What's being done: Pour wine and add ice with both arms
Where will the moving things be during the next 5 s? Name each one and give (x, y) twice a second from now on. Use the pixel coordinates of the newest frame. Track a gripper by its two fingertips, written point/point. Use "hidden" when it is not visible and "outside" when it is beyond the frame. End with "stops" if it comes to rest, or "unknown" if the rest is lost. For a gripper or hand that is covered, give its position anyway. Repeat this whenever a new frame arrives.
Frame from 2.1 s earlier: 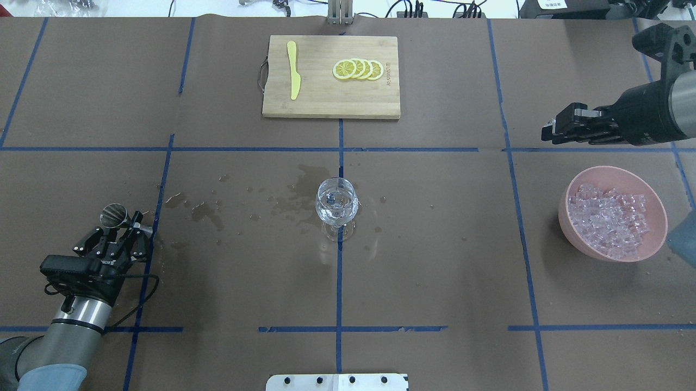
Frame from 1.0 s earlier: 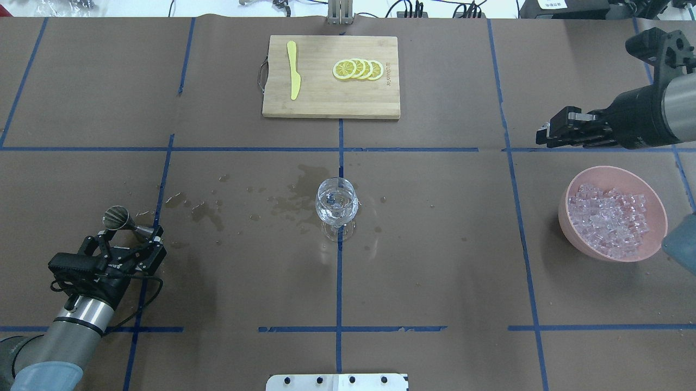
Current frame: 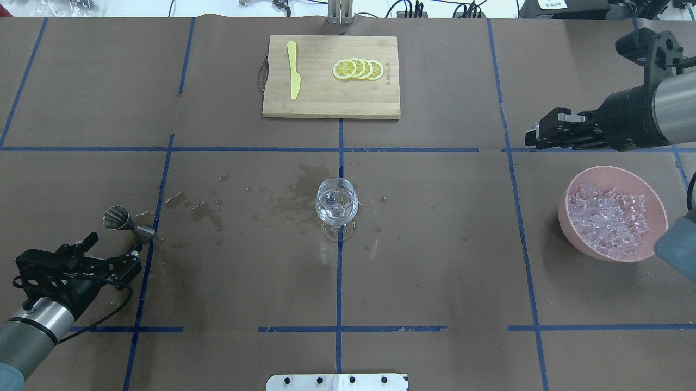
clear ice cube: (529, 135) (512, 143) (496, 150) (475, 155) (436, 160) (396, 164) (363, 170) (340, 178) (332, 187) (335, 195) (337, 202)
robot's left gripper: (100, 236)/(141, 244) (104, 254)/(143, 263) (90, 266)/(130, 277) (84, 282)/(126, 295) (81, 299)/(124, 312) (64, 299)/(112, 313) (45, 283)/(93, 301) (18, 258)/(67, 279) outside/(41, 259) outside/(30, 250) outside/(25, 244)
robot's right gripper: (526, 140)/(534, 143) (511, 149)/(519, 152) (493, 158)/(502, 160) (476, 162)/(485, 164) (437, 168)/(447, 169) (391, 168)/(401, 169) (363, 168)/(373, 170) (342, 181)/(352, 182) (333, 185)/(343, 187) (327, 184)/(340, 186) (314, 180)/(350, 185)

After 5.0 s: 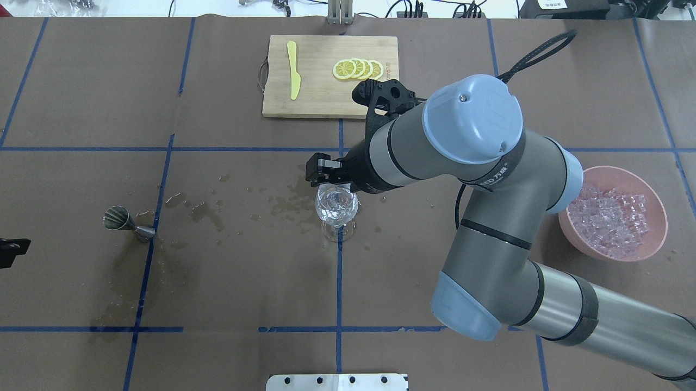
robot's left gripper: outside/(26, 245) outside/(14, 195) outside outside outside outside outside outside outside outside outside
robot's right gripper: (315, 180)/(350, 185) (312, 164)/(362, 172) (378, 118)/(432, 129) (491, 95)/(542, 95) (602, 92)/(649, 84) (693, 105)/outside outside outside outside stops

